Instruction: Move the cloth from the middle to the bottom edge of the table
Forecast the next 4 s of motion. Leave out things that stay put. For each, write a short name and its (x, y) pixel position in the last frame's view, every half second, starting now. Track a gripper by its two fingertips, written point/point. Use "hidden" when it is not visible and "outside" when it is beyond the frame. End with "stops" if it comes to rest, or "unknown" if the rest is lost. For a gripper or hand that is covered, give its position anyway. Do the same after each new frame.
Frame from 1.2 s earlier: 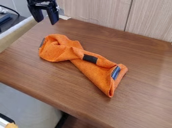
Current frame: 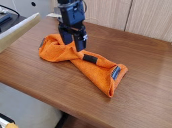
orange cloth: (82, 60) (84, 60) (87, 60) (89, 61) (89, 59) (85, 61) (79, 66) (75, 68) (75, 68)
black robot gripper: (69, 44)/(81, 50) (73, 51)/(84, 58) (80, 55)/(88, 60) (83, 56)/(86, 58) (79, 49)/(81, 51) (62, 51)/(65, 53) (46, 63)/(49, 64) (42, 69)/(46, 72) (41, 68)/(49, 74)

